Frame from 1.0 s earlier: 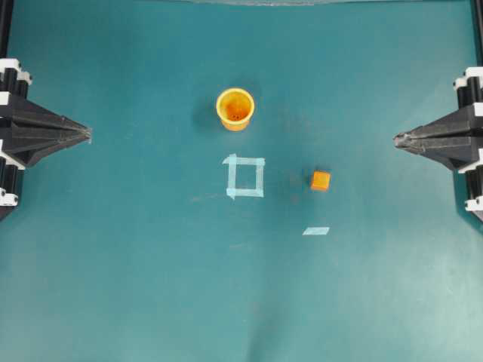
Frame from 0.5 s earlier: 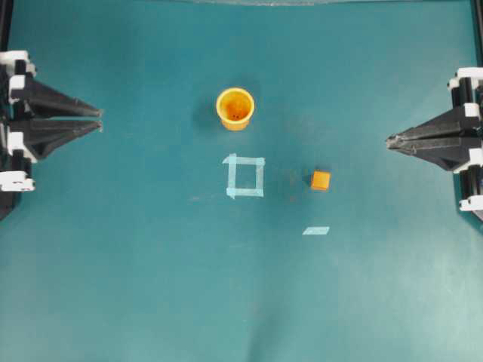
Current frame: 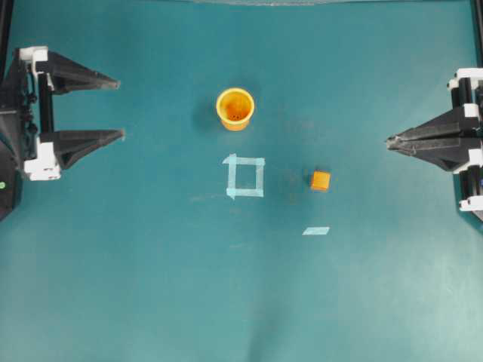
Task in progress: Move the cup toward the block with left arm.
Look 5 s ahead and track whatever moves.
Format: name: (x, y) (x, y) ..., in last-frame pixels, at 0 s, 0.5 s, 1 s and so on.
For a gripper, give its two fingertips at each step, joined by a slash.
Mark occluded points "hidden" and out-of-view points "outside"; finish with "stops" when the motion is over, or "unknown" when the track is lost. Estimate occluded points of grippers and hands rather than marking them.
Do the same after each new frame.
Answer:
orange cup: (235, 109) (235, 109) (235, 109) (235, 109) (241, 108) (247, 115) (291, 133) (326, 145) (340, 151) stops
robot's left gripper: (115, 79)/(120, 137) (162, 84)/(171, 135) (202, 100)/(213, 144) (218, 98)/(230, 141) (249, 94)/(261, 137) (260, 104)/(269, 138) (302, 115)/(308, 155) (347, 135)/(352, 176) (353, 144)/(357, 185) stops

